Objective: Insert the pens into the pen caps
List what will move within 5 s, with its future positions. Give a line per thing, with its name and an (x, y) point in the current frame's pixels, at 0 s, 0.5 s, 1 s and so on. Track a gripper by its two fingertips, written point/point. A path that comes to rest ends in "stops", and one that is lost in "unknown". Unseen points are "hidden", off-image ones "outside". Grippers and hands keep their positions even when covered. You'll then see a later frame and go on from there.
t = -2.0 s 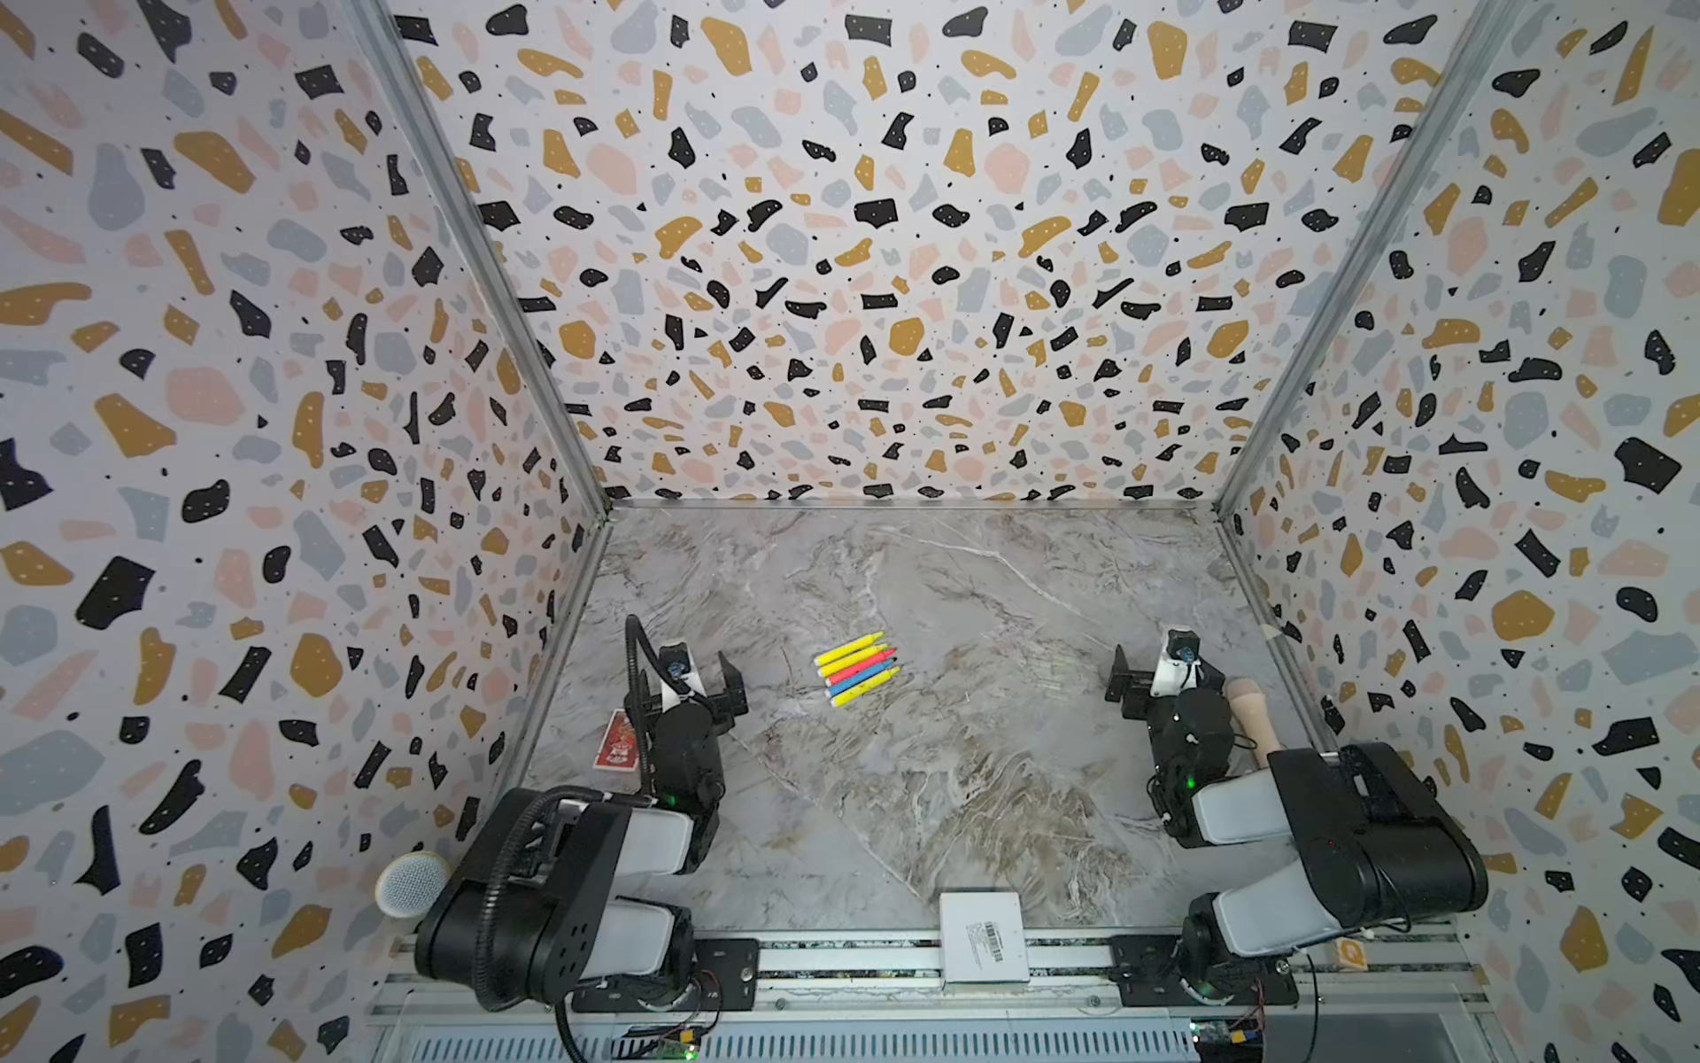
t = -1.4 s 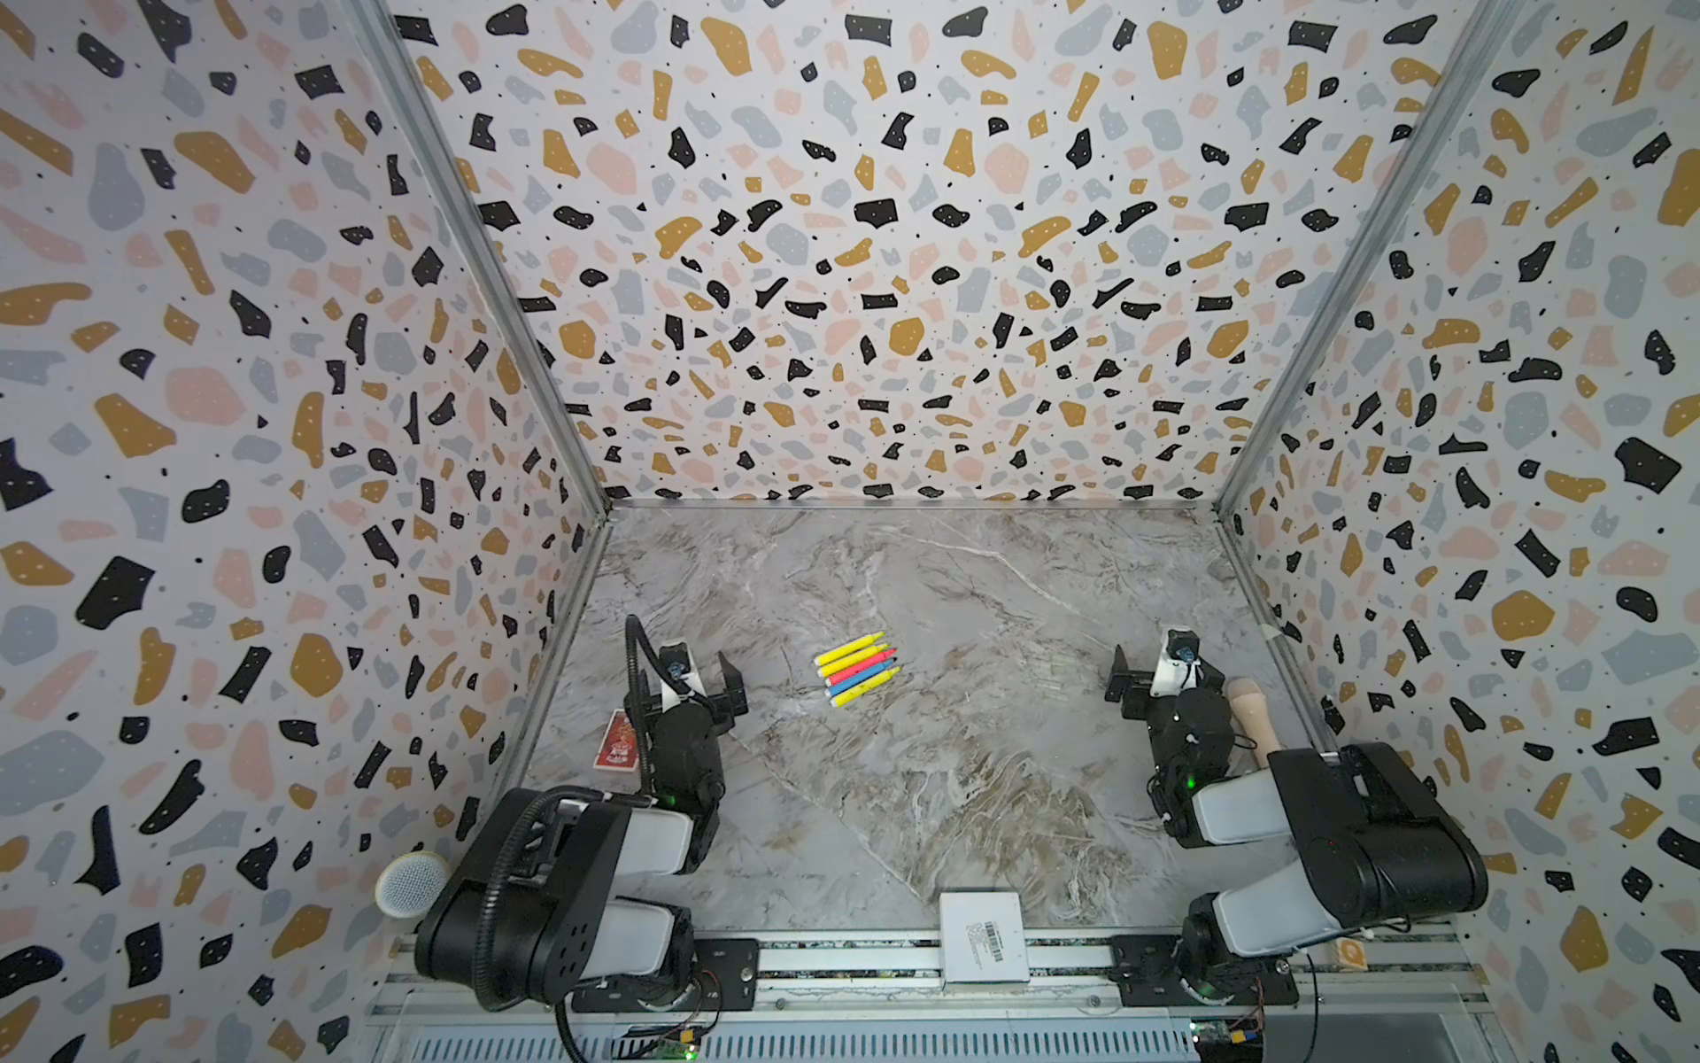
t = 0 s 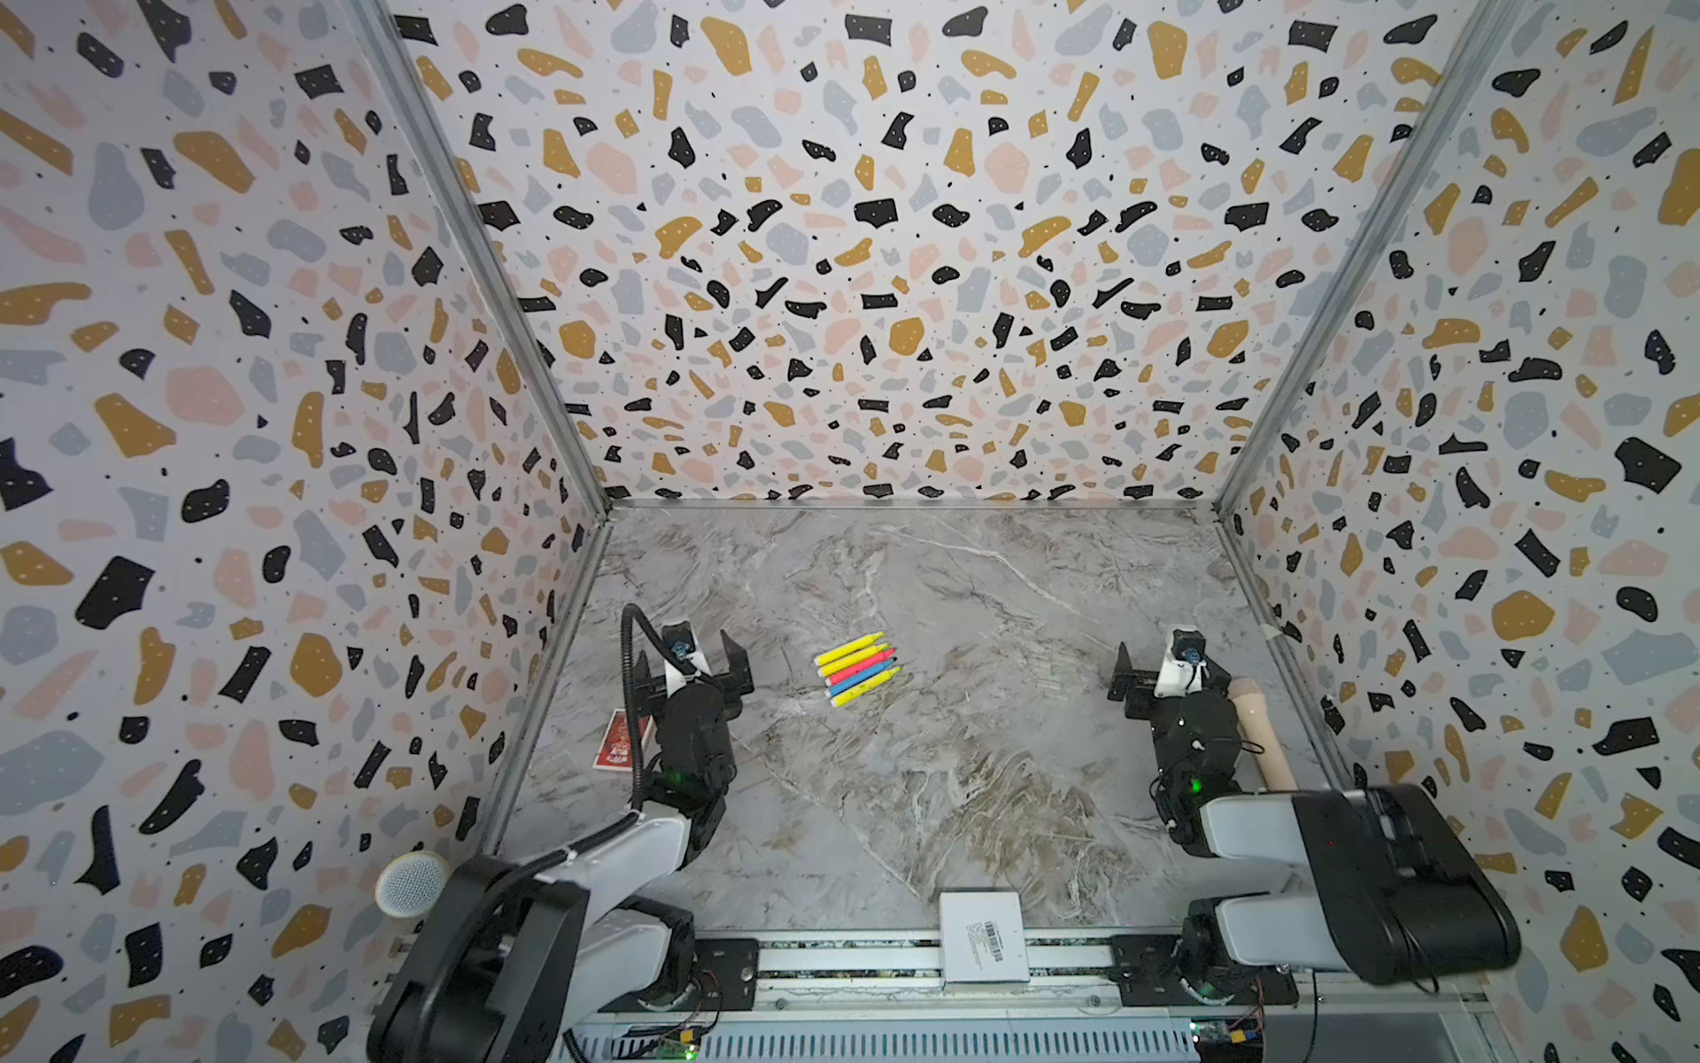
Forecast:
yellow highlighter pen: (866, 686) (866, 686) hidden (866, 686) hidden hidden hidden hidden hidden (948, 728) (948, 728)
robot's left gripper: (648, 649)/(719, 630) (789, 613)/(850, 618) (852, 661)/(890, 672) (861, 674)/(886, 683) (868, 670)/(892, 679) (868, 671)/(890, 680) (864, 675)/(884, 684) (868, 684)/(885, 693) (905, 717)/(909, 720) (947, 728)/(950, 731) (948, 730)/(951, 733)
robot's right gripper: (1123, 644)/(1193, 649) (1088, 599)/(1142, 597) (1038, 659)/(1079, 644) (1030, 674)/(1067, 657) (1029, 676)/(1065, 659) (1029, 676)/(1065, 659) (1029, 678)/(1065, 661) (1030, 680)/(1065, 663) (1033, 680)/(1070, 666) (982, 731)/(1004, 723) (949, 721)/(963, 711)

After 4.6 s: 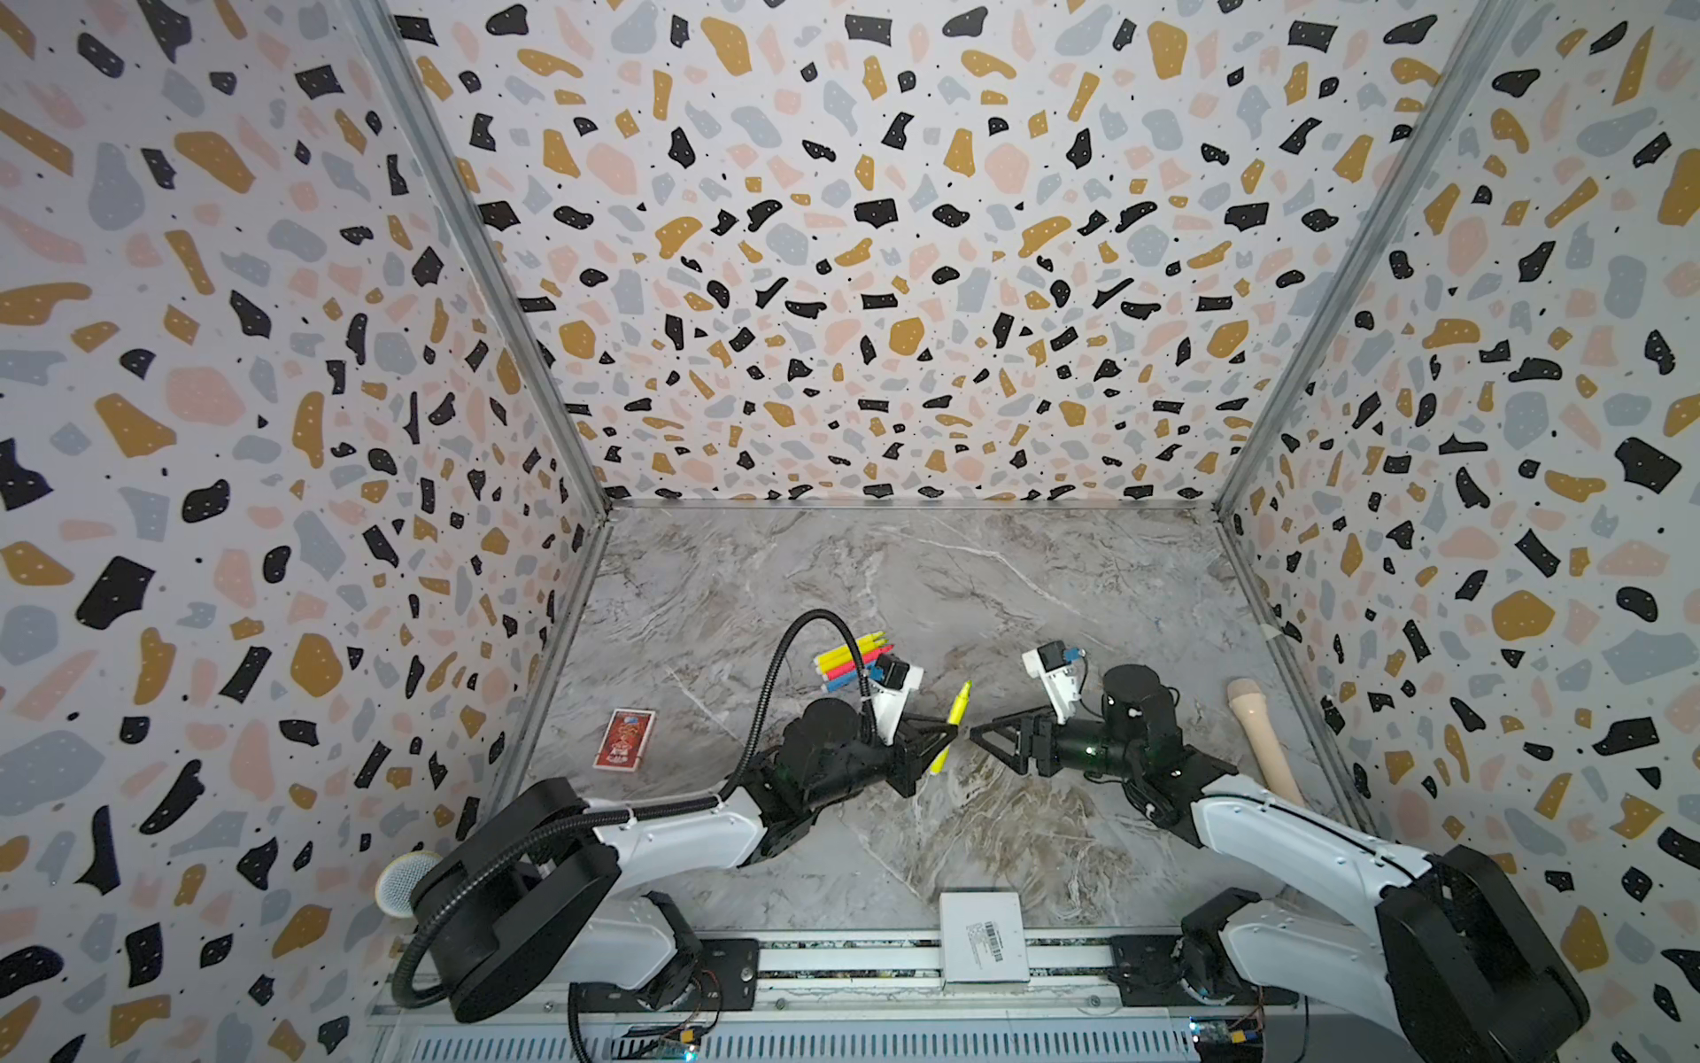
yellow highlighter pen: (948, 728) (948, 728) (948, 728) (946, 727) (942, 726) (938, 724) (921, 721) (871, 727) (860, 744) stops
robot's left gripper: (950, 727)/(953, 729) (948, 730)/(952, 732) (952, 734)/(955, 737) (943, 738)/(958, 750) (949, 738)/(957, 744) (950, 742)/(954, 745) (928, 725)/(932, 728) (875, 744)/(880, 746) (868, 754)/(873, 756) stops
robot's right gripper: (972, 733)/(992, 725) (949, 720)/(961, 711) (944, 710)/(947, 708) (944, 711)/(947, 708) (941, 710)/(944, 708) (936, 714)/(949, 705) (985, 679)/(1014, 677) (1019, 658)/(1068, 661) (1031, 681)/(1081, 683) (1024, 694)/(1068, 694) (1022, 697)/(1063, 697)

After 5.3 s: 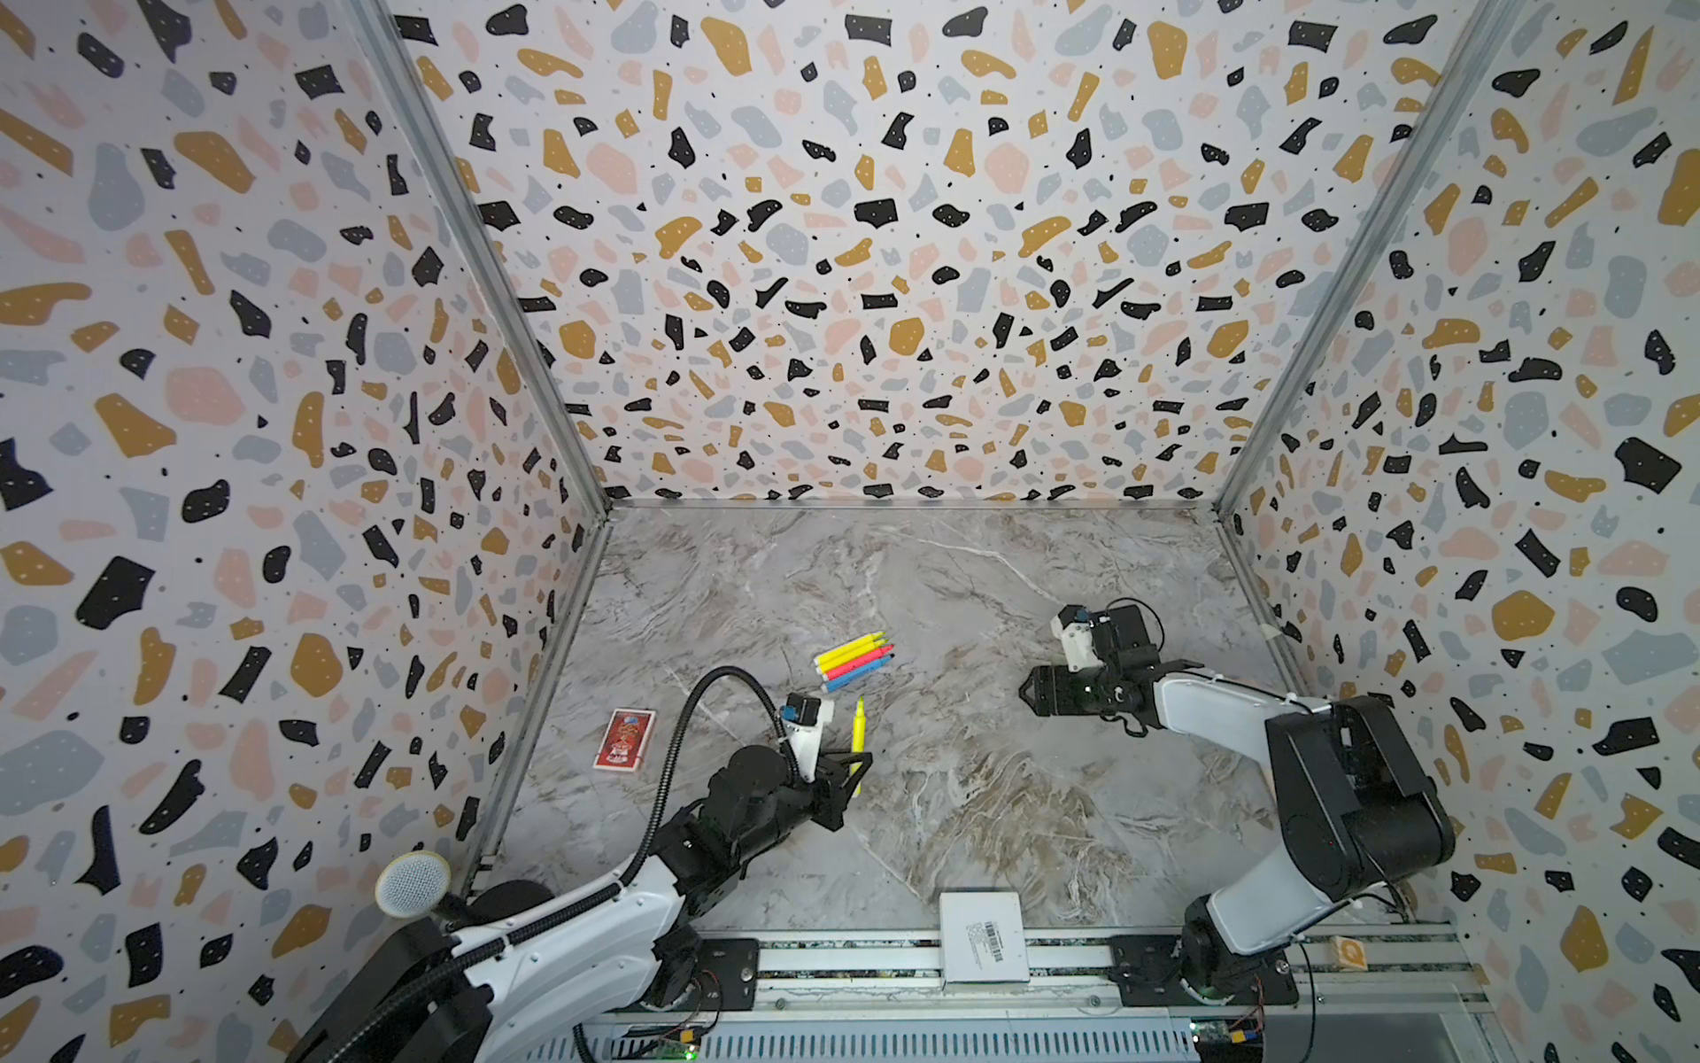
robot's right gripper: (1021, 693)/(1062, 692) (1011, 699)/(1051, 696) (984, 723)/(1023, 717) (993, 689)/(1035, 681) (997, 700)/(1034, 694) (990, 708)/(1023, 702) (963, 714)/(994, 705) (950, 737)/(980, 725) stops

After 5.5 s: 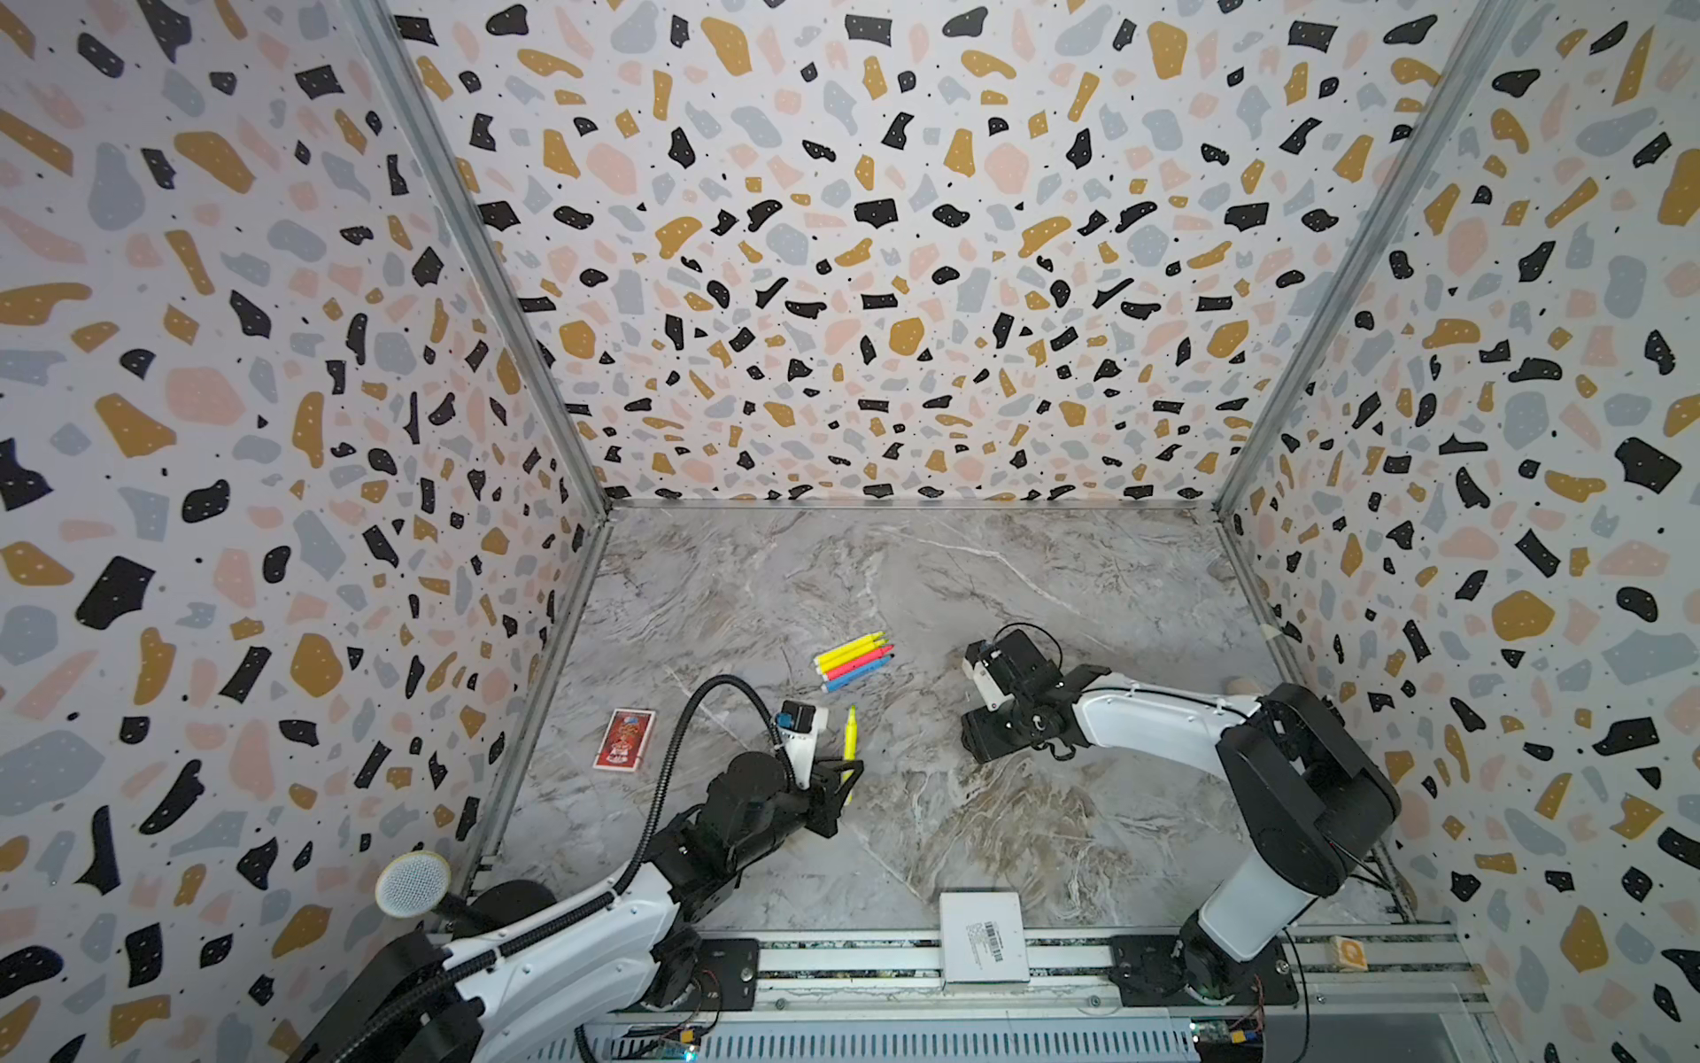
yellow highlighter pen: (850, 749) (850, 749) (850, 749) (850, 752) (850, 752) (866, 741) (903, 763) (911, 757) stops
clear pen cap: (977, 765) (989, 750) (991, 747) (991, 747) (988, 741) (959, 686) (940, 672) (930, 670) (916, 678) (914, 680) (916, 693)
robot's left gripper: (856, 762)/(861, 764) (856, 762)/(861, 764) (855, 763)/(860, 765) (855, 766)/(859, 768) (855, 765)/(860, 767) (875, 750)/(880, 753) (911, 769)/(916, 773) (920, 767)/(924, 770) stops
robot's right gripper: (963, 744)/(997, 730) (977, 703)/(1011, 694) (991, 720)/(1021, 713) (995, 724)/(1017, 719) (995, 725)/(1002, 723) (955, 682)/(960, 680) (937, 670)/(939, 668) (927, 669)/(928, 667) (914, 678)/(914, 675) (909, 682)/(909, 679) (912, 694)/(912, 691)

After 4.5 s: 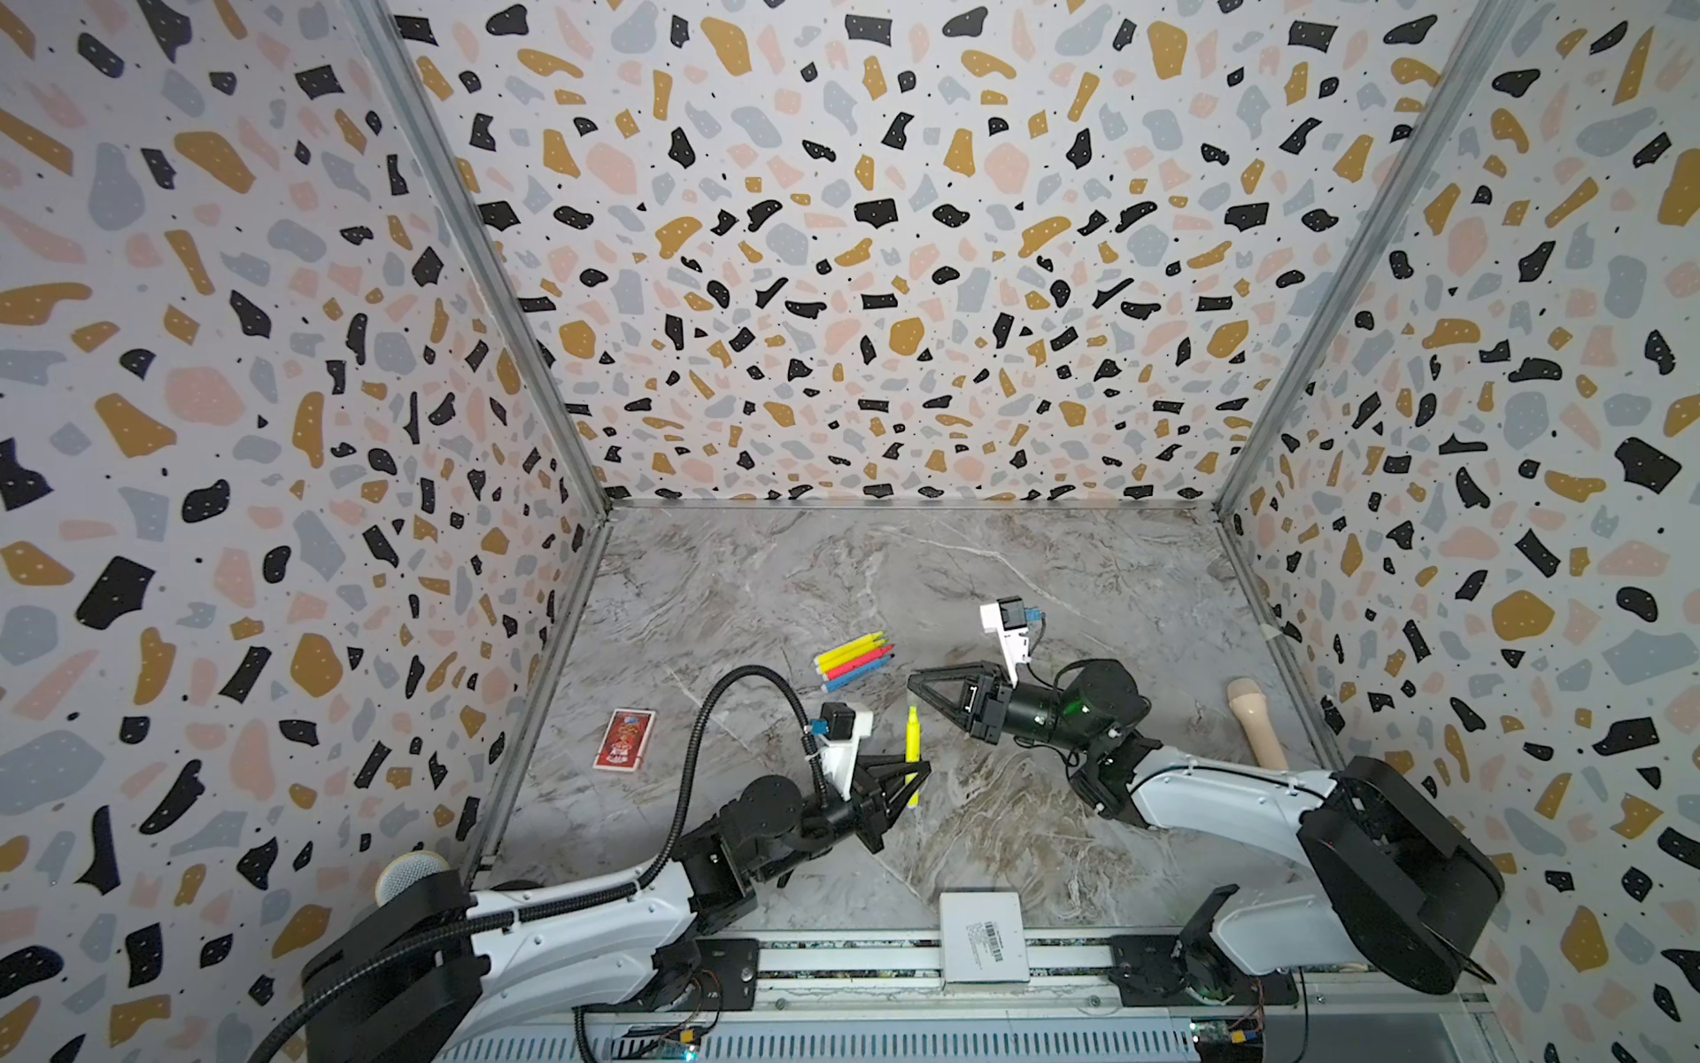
clear pen cap: (914, 680) (916, 693) (916, 702) (913, 702) (906, 694) (903, 696) (905, 701) (910, 710) (914, 721) (918, 731) (904, 710)
robot's right gripper: (909, 682)/(909, 679) (912, 694)/(912, 691) (911, 703)/(911, 700) (908, 734)/(908, 721) (936, 692)/(946, 667) (897, 682)/(910, 659) (881, 684)/(889, 669) (881, 697)/(884, 691) (895, 730)/(898, 724) stops

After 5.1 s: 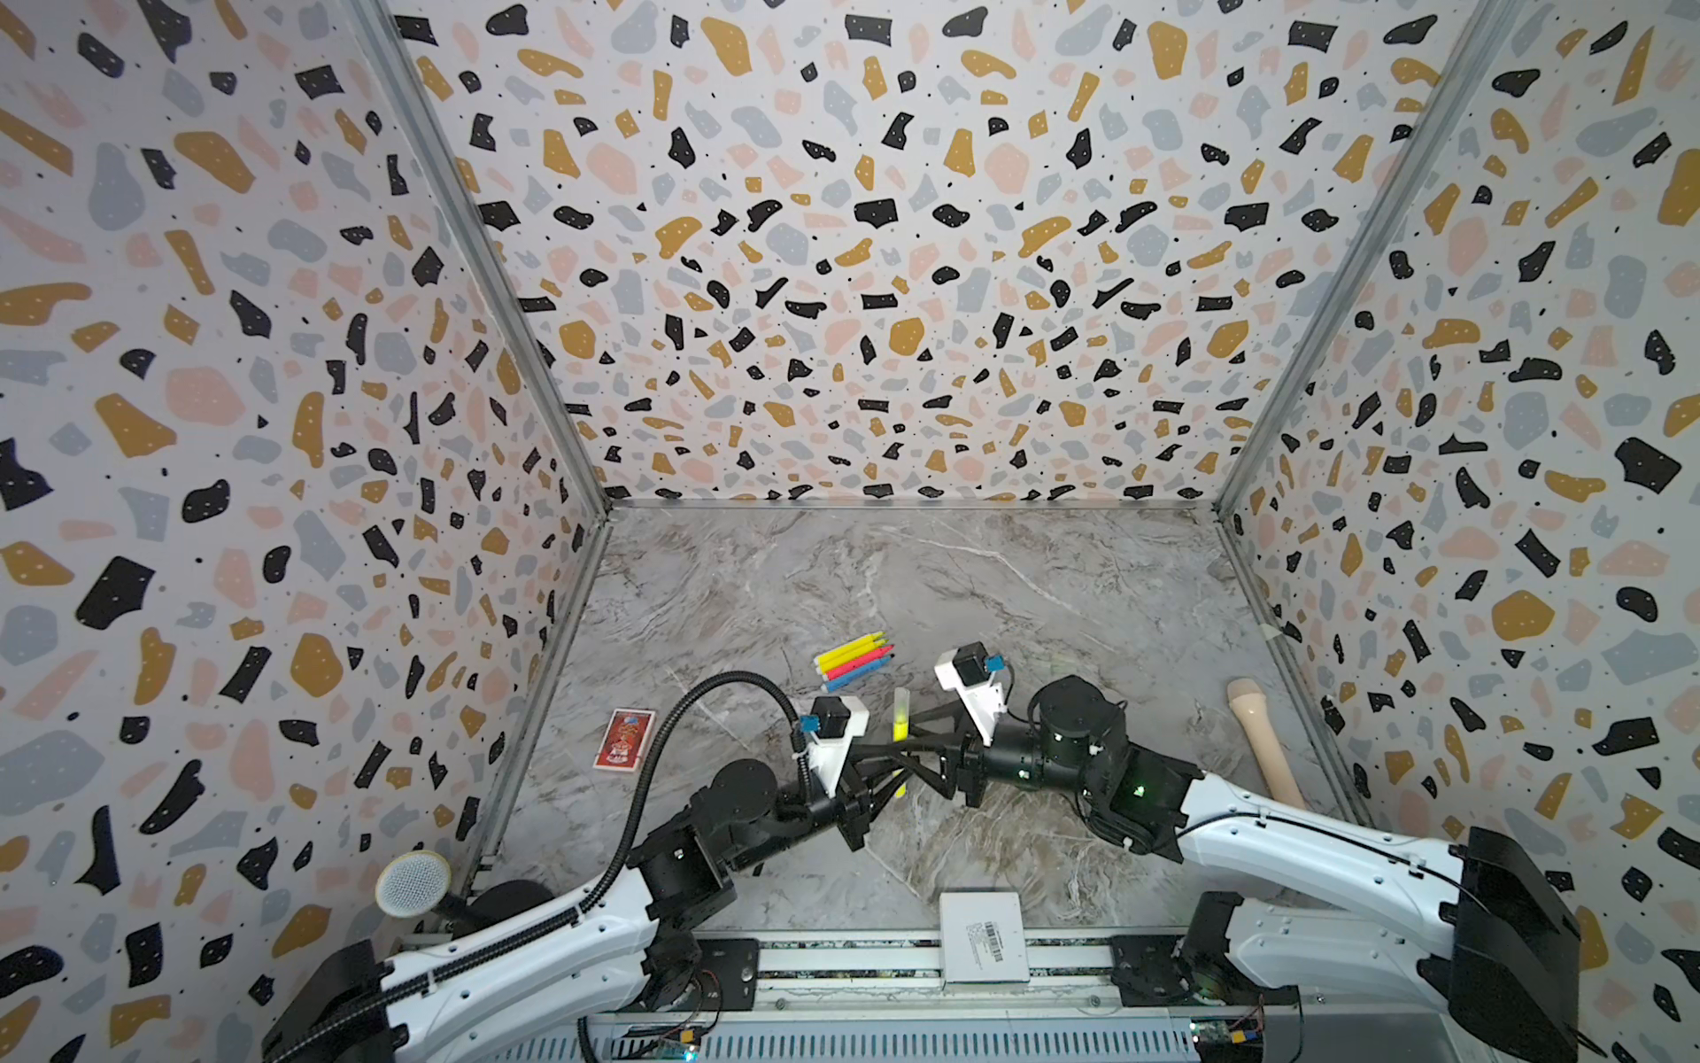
yellow highlighter pen: (900, 749) (903, 744) (910, 746) (913, 731) (937, 668) (995, 587) (1019, 578) (1012, 583) (991, 587) stops
clear pen cap: (900, 704) (900, 699) (912, 701) (915, 684) (916, 662) hidden hidden hidden (980, 563) (980, 563) hidden
robot's left gripper: (911, 755)/(915, 760) (913, 748)/(917, 753) (921, 751)/(925, 756) (924, 752)/(927, 756) (870, 733)/(906, 750) (850, 748)/(886, 760) (843, 752)/(879, 765) (847, 749)/(883, 761) (847, 714)/(887, 722) (833, 709)/(871, 714) (822, 725)/(860, 729)
robot's right gripper: (889, 751)/(901, 727) (944, 712)/(959, 679) (921, 735)/(929, 709) (903, 737)/(904, 732) (920, 631)/(926, 627) (988, 570)/(995, 569) (1014, 561)/(1021, 561) (1008, 566)/(1032, 563) (1008, 567)/(1037, 564) (982, 585)/(1013, 579) (963, 583)/(987, 576)

